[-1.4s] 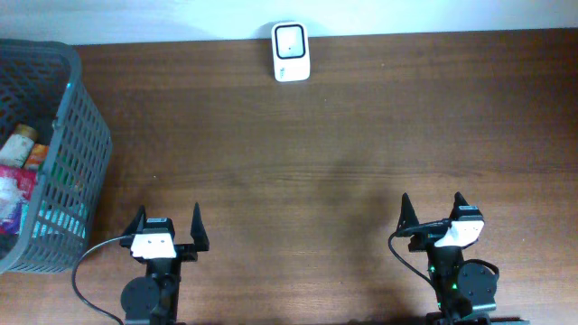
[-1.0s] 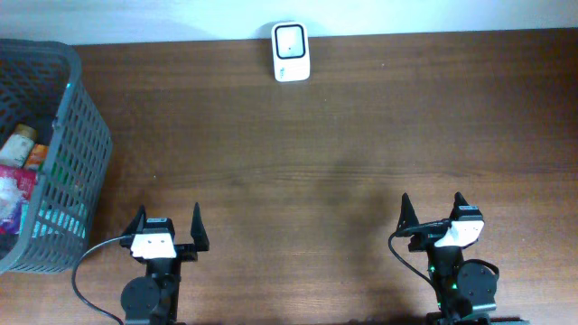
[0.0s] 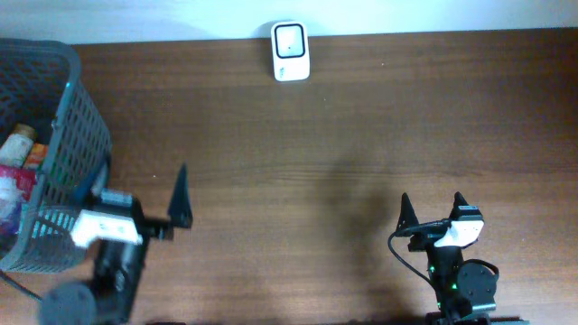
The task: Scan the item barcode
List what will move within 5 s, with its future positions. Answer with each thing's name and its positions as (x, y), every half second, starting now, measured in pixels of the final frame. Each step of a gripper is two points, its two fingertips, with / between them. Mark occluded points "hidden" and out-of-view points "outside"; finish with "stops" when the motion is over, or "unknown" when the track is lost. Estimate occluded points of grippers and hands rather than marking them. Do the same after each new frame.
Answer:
red and purple packet: (11, 199) hidden hidden hidden hidden (208, 73) (301, 150) (310, 144) (330, 137) stops
left gripper: (107, 155)/(184, 163) (69, 160)/(127, 165) (30, 164)/(69, 166) (7, 168)/(34, 168) (59, 103)/(76, 116) (198, 60)/(210, 81) (253, 133)/(281, 131) (236, 118)/(254, 125) (305, 130)/(305, 154) outside outside

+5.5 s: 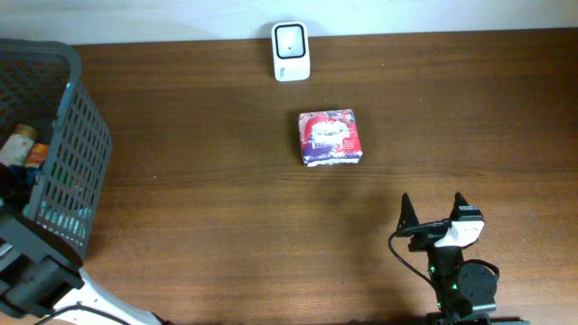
mint green wipes pouch: (47, 220) (20, 195) hidden (206, 69) (283, 143) (279, 141) stops
green-lidded jar: (65, 173) (65, 173) (65, 173) hidden (65, 173) (65, 173) (65, 173) (65, 173) (65, 173) (194, 140) (322, 106)
left gripper: (7, 170)/(33, 177) (4, 159)/(11, 185) outside (193, 40)/(198, 85) (278, 117)/(277, 146) outside (13, 144)/(34, 135) (33, 164)/(50, 146) (38, 179)/(54, 155) (182, 137)/(187, 136) (325, 96)/(321, 116)

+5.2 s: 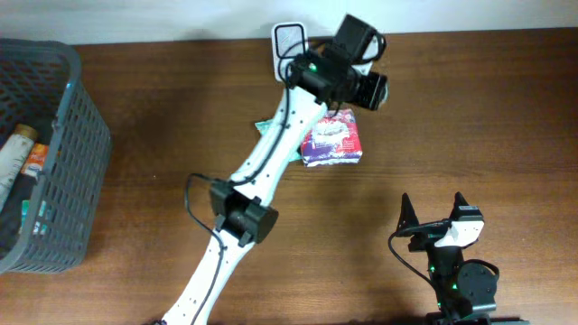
green-lidded jar: (374, 93) (378, 131) stops
small orange tissue pack: (35, 160) (35, 160) hidden hidden (33, 153) (23, 121) (13, 90) (41, 82) (127, 110) (212, 139) (247, 150)
left gripper: (383, 79)/(374, 108) (349, 103)/(338, 128) (126, 20)/(142, 60) outside outside outside outside (35, 91)/(53, 97) (117, 110)/(137, 113) (200, 129)/(220, 129) (124, 37)/(138, 72)

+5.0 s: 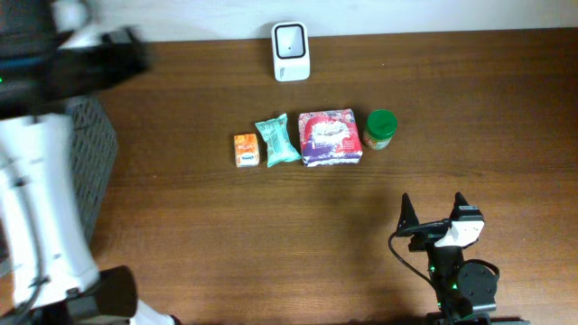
small teal tissue pack: hidden (39, 217) (30, 198) (20, 178) (26, 147) (134, 69) (228, 126) (238, 123) stops
left gripper: (132, 29)/(146, 67) (8, 154)/(21, 145) (0, 160)/(14, 147) (0, 158)/(15, 145) (15, 139)/(31, 133) (126, 42)/(139, 76) (214, 102)/(235, 103) (154, 4)/(163, 33) outside (13, 152)/(34, 155) (12, 149)/(34, 155)

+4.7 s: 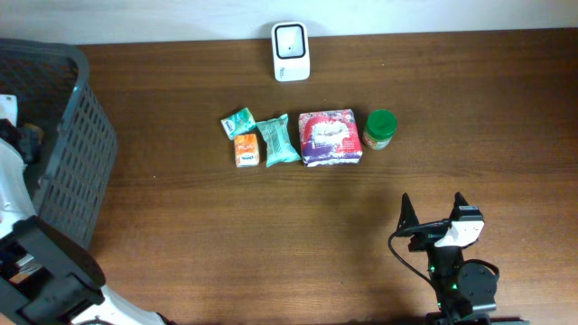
white tube with gold cap: (14, 164) (14, 164) (11, 142) (9, 120) (29, 74) (166, 99) (220, 131) (219, 145) stops
left gripper: (13, 152)/(34, 155) (11, 146)/(34, 155) (7, 128)/(23, 141) (2, 109)/(11, 126) (9, 58)/(14, 101) (151, 107)/(170, 119) (207, 133)/(236, 131) (181, 109)/(203, 130) (166, 100)/(180, 137) (168, 113)/(181, 150) (168, 113)/(181, 150)
right gripper: (406, 193)/(459, 192) (406, 193)/(459, 192) (406, 193)/(459, 192) (406, 193)/(459, 192) (406, 193)/(459, 192) (406, 193)/(459, 192) (406, 193)/(459, 192) (406, 193)/(459, 192) (399, 195)/(453, 178) (384, 192)/(436, 155) (355, 168)/(384, 138)

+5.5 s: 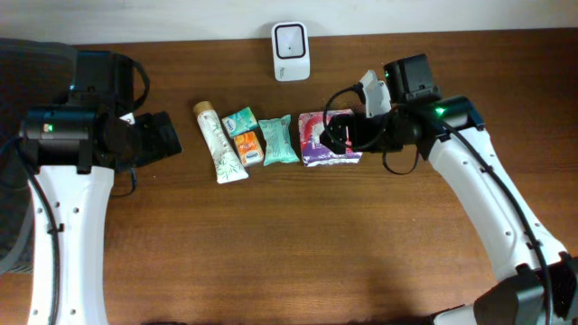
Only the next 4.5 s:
green-lidded jar: hidden (379, 129) (379, 129) (379, 129) (382, 136) (381, 145) (381, 146) (381, 146) (382, 148) (383, 152)
right gripper: (325, 144)/(332, 121) (345, 121)/(354, 92) (381, 139)/(363, 103) (398, 151)/(365, 110) (396, 150)/(369, 123) (402, 145)/(366, 138) (410, 137)/(365, 116) (408, 151)/(365, 119) (403, 156)/(367, 131) (404, 150)/(367, 142)

